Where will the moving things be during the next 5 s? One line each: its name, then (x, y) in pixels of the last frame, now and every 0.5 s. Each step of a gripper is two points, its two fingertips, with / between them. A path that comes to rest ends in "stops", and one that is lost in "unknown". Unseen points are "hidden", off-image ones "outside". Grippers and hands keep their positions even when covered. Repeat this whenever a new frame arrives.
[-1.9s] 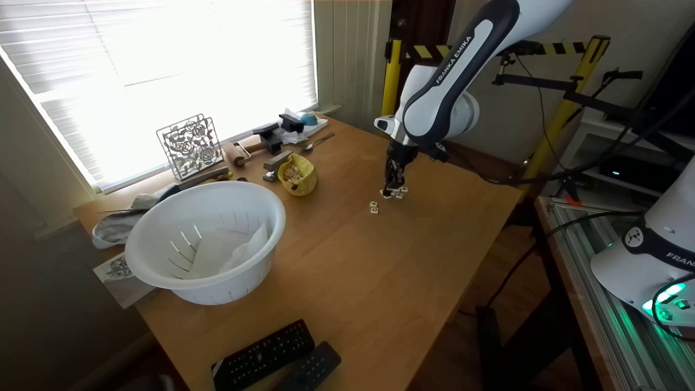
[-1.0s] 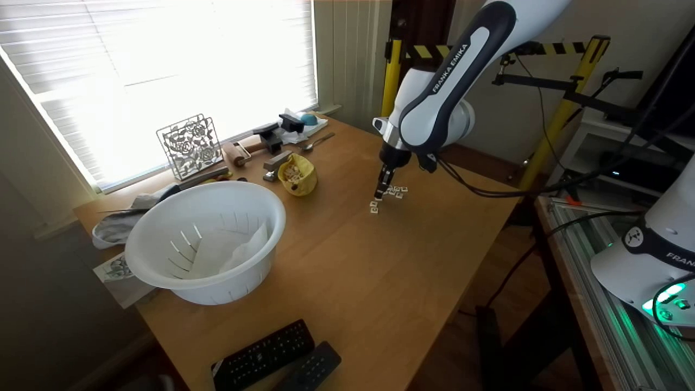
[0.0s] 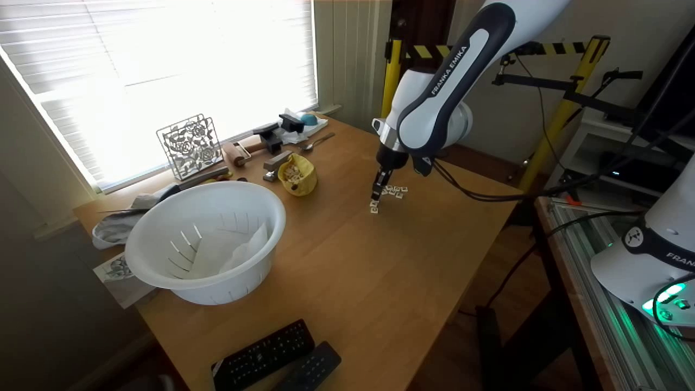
gripper: (375, 199)/(375, 199) (372, 200)/(372, 201) (371, 201)/(371, 201) (372, 201)/(372, 201) (372, 201)/(372, 201) (372, 201)/(372, 202) (375, 200)/(373, 207) (377, 193)/(373, 208) (375, 194)/(371, 208) (364, 201)/(363, 206) (363, 209)/(363, 209)

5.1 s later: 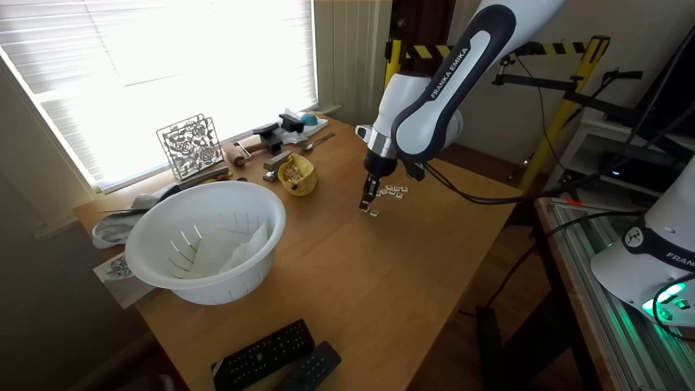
gripper: (363, 208)/(363, 209) (368, 201)/(368, 202) (371, 200)/(371, 200) (375, 204)/(375, 204) (374, 207)/(374, 207) (374, 207)/(374, 207) (373, 207)/(373, 207) (369, 208)/(369, 208) (369, 208)/(369, 208) (366, 204)/(366, 204) (367, 194)/(366, 194)

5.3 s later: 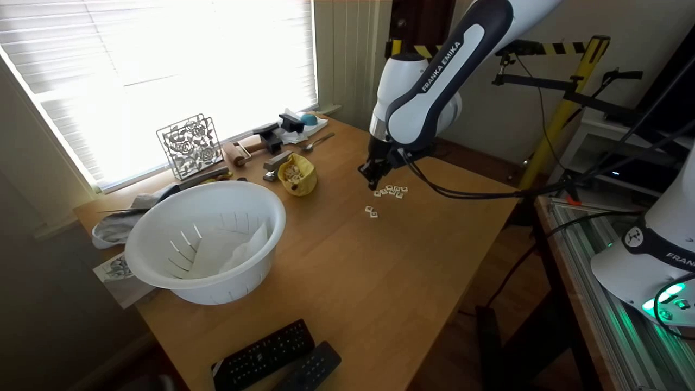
gripper: (372, 189)/(372, 189) (377, 190)/(377, 190) (377, 194)/(377, 194) (374, 197)/(374, 197) (371, 200)/(371, 200) (371, 203)/(370, 203) (372, 205)/(372, 205) (372, 204)/(372, 204) (366, 198)/(366, 198) (369, 205)/(368, 205) (372, 211)/(372, 211)

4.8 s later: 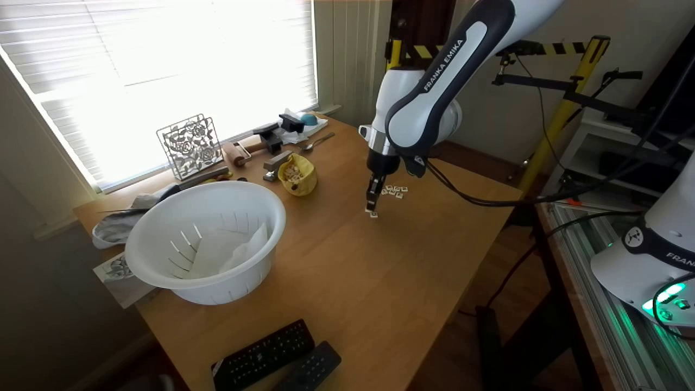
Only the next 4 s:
gripper: (371, 209)/(371, 209) (372, 211)/(372, 211) (373, 211)/(373, 211) (374, 211)/(374, 211) (375, 210)/(375, 211) (373, 208)/(373, 209) (369, 195)/(368, 200) (371, 180)/(369, 195) (377, 170)/(376, 188)

